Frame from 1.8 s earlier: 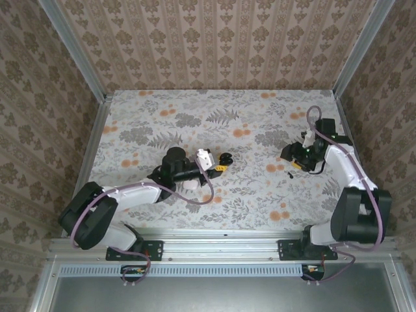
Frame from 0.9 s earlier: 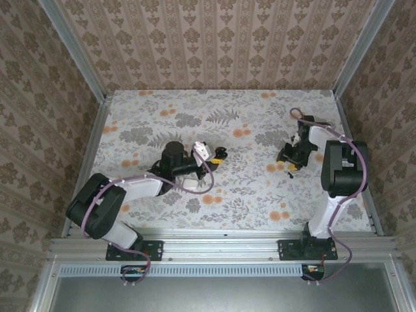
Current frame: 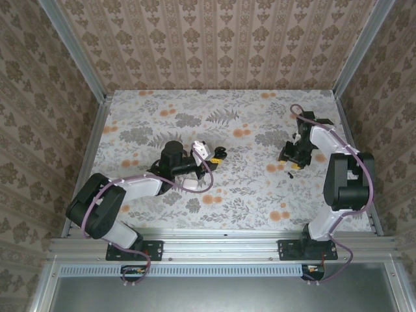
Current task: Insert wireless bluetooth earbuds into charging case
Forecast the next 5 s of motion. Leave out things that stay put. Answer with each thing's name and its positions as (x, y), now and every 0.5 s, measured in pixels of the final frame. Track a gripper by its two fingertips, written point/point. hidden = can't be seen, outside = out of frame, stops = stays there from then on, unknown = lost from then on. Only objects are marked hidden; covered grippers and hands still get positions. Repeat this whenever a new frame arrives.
black round charging case: (220, 153) (219, 151) (218, 150) (218, 150) (218, 150) (218, 150) (218, 151) (218, 155) (219, 156) (223, 160) (227, 163)
black earbud: (291, 175) (291, 175) (291, 175) (291, 175) (289, 177) (289, 179) (288, 179) (288, 179) (287, 179) (284, 179) (280, 179)
robot's left gripper: (220, 156)/(222, 159) (218, 152)/(220, 155) (218, 153)/(220, 156) (218, 153)/(220, 156) (218, 153)/(220, 156) (218, 153)/(219, 156) (218, 155)/(220, 158) (218, 158)/(220, 162) (218, 158)/(220, 162) (219, 159)/(220, 162) (226, 167)/(227, 170)
robot's right gripper: (283, 163)/(292, 167) (284, 164)/(292, 167) (284, 168)/(292, 171) (282, 170)/(289, 173) (278, 174)/(285, 175) (278, 182)/(285, 183) (290, 174)/(298, 176) (286, 177)/(293, 180) (287, 178)/(292, 180) (289, 178)/(292, 179) (281, 175)/(285, 177)

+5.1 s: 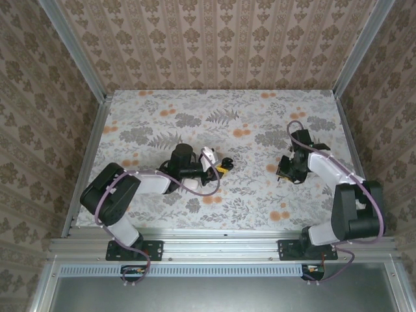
black round charging case: (227, 164) (228, 164) (228, 162) (228, 161) (228, 159) (228, 158) (228, 156) (228, 155) (229, 156) (229, 151) (229, 151)
black earbud: (279, 179) (269, 177) hidden hidden hidden hidden hidden hidden hidden hidden hidden
robot's left gripper: (227, 167)/(228, 170) (228, 167)/(229, 170) (228, 165)/(229, 168) (228, 164)/(229, 167) (228, 162)/(229, 165) (228, 161)/(230, 164) (229, 160)/(230, 163) (229, 159)/(230, 161) (231, 161)/(232, 163) (231, 156)/(232, 158) (232, 156)/(233, 158)
robot's right gripper: (280, 175)/(284, 177) (270, 173)/(274, 174) (261, 167)/(264, 168) (245, 161)/(248, 161) (236, 159)/(240, 159) (233, 154)/(236, 153) (233, 154)/(237, 154) (234, 153)/(237, 153) (235, 147)/(238, 146) (234, 147)/(238, 146) (233, 145)/(236, 144)

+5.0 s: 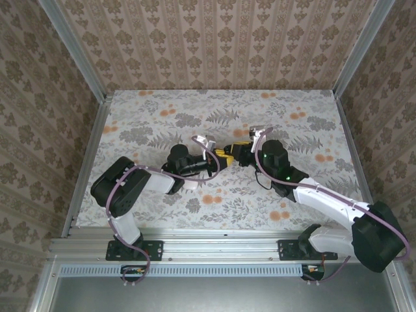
black round charging case: (229, 151) (228, 147) (225, 154) (222, 161) stops
black earbud: hidden hidden hidden hidden hidden hidden (263, 193) (263, 193) (264, 193) (265, 194) (259, 183)
robot's left gripper: (232, 156)/(233, 158) (230, 152)/(231, 154) (227, 157)/(229, 159) (223, 165)/(225, 167) stops
robot's right gripper: (232, 144)/(236, 144) (232, 145)/(236, 144) (237, 150)/(240, 149) (251, 170)/(254, 170) (259, 184)/(263, 184) (262, 192)/(267, 192) (265, 177)/(272, 179) (262, 189)/(270, 191) (262, 191)/(268, 193) (264, 191)/(267, 192) (259, 180)/(263, 181)

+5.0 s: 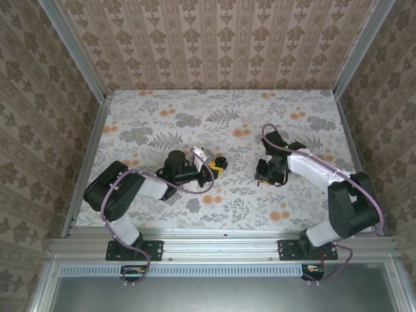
black round charging case: (221, 163) (223, 162) (223, 160) (224, 159) (224, 159) (224, 159) (224, 158) (224, 155) (226, 159) (228, 162) (229, 166)
black earbud: (259, 183) (248, 169) hidden hidden hidden hidden hidden hidden hidden hidden (230, 166)
robot's left gripper: (221, 167)/(223, 169) (224, 165)/(225, 168) (225, 164)/(226, 166) (225, 163)/(226, 166) (225, 163)/(226, 165) (225, 162)/(226, 165) (225, 161)/(227, 164) (225, 159)/(226, 162) (226, 161)/(227, 164) (227, 166)/(228, 169) (230, 169)/(230, 173)
robot's right gripper: (259, 180)/(262, 181) (249, 164)/(252, 165) (239, 153)/(242, 153) (230, 154)/(233, 154) (227, 155)/(230, 154) (228, 156)/(230, 156) (228, 156)/(232, 156) (230, 151)/(238, 151) (241, 153)/(249, 150) (241, 169)/(248, 156) (241, 175)/(246, 159)

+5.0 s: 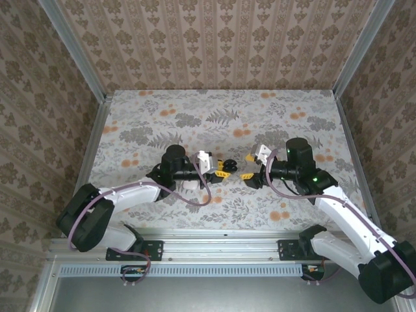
robot's right gripper: (241, 175)/(246, 159) (238, 170)/(243, 154) (236, 171)/(241, 156) (237, 171)/(244, 153) (237, 180)/(241, 160) (233, 180)/(234, 165) (232, 179)/(233, 166) (236, 179)/(237, 165) (237, 177)/(237, 164) (235, 177)/(235, 166) (233, 177)/(233, 167)

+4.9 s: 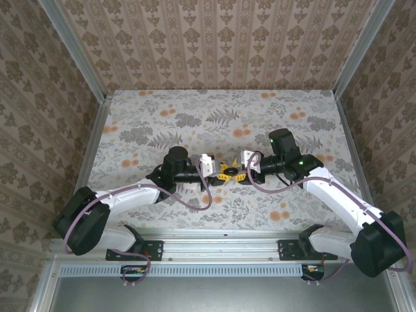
black round charging case: (231, 172) (237, 170) (243, 168) (248, 167) (257, 170) (266, 173) stops
robot's left gripper: (231, 172)/(231, 176) (231, 172)/(231, 176) (230, 168)/(231, 178) (211, 160)/(220, 172) (193, 182)/(206, 186) (184, 189)/(198, 191) (182, 189)/(196, 191) (184, 186)/(198, 188) (183, 183)/(199, 185) (185, 177)/(201, 179) (186, 179)/(198, 180)
robot's right gripper: (234, 178)/(233, 167) (232, 176)/(232, 168) (234, 175)/(234, 170) (252, 170)/(253, 167) (261, 168)/(263, 167) (267, 172)/(271, 171) (269, 168)/(277, 166) (267, 154)/(276, 149) (263, 155)/(272, 150) stops

